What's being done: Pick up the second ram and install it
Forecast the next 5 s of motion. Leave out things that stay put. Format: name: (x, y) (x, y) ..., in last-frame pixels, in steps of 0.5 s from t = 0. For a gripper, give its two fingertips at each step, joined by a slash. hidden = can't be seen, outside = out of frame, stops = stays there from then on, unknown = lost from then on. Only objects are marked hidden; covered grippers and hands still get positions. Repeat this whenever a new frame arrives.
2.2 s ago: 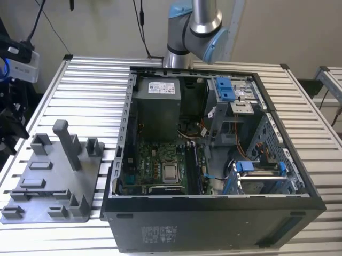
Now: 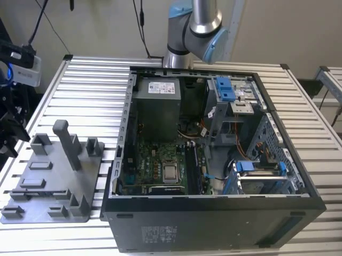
gripper: outside outside outside (0, 160)/outside (2, 162)/outside (3, 163)/outside (4, 164)/outside (5, 165)/outside (6, 165)/outside stops

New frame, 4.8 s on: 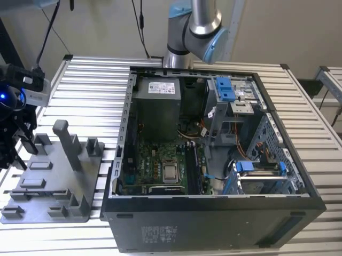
gripper: (7, 167)/outside (8, 167)/outside (8, 167)/outside (8, 167)/outside (9, 168)/outside (9, 168)/outside (9, 168)/outside (10, 169)/(1, 183) (12, 171)/(3, 185) (13, 173)/(5, 187) (15, 176)/(7, 190)

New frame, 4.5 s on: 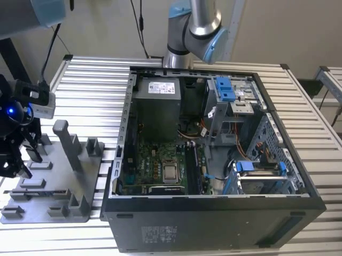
gripper: (13, 173)/(5, 187) (15, 176)/(7, 190) (16, 178)/(9, 192) (17, 180)/(10, 195) (17, 184)/(11, 198) (18, 187)/(13, 201) (20, 189)/(15, 203) (21, 190)/(17, 204) (23, 192)/(18, 205) stops

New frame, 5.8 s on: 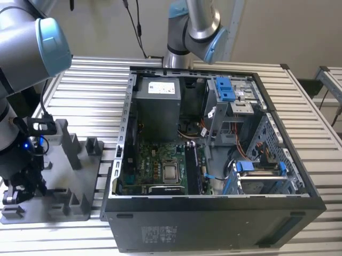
RAM stick: (40, 193) (40, 193) (38, 191) (37, 190) (37, 190) (36, 188) (35, 186) (34, 184) (33, 182) (31, 180) (30, 178)
gripper: (22, 198)/(21, 200) (22, 198)/(21, 200) (20, 196)/(19, 198) (19, 196)/(19, 198) (19, 196)/(18, 197) (17, 194)/(16, 196) (15, 193)/(15, 195) (14, 192)/(13, 194) (12, 190)/(11, 192) (10, 189)/(10, 191) (8, 188)/(8, 189)

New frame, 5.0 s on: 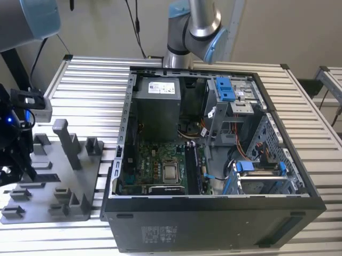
RAM stick: (30, 178) (29, 176) (27, 174) (26, 172) (25, 170) (23, 168) (22, 166) (20, 163) (19, 161) (18, 159) (16, 157)
gripper: (8, 188)/(8, 189) (7, 186)/(6, 188) (5, 185)/(4, 187) (3, 183)/(2, 185) (1, 182)/outside outside outside outside outside outside outside

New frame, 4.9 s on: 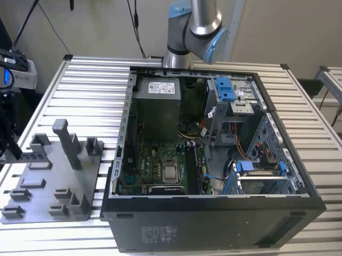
RAM stick: (17, 158) (15, 156) (15, 155) (14, 153) (13, 151) (12, 150) (11, 148) (9, 146) (8, 145) (6, 144) (3, 138)

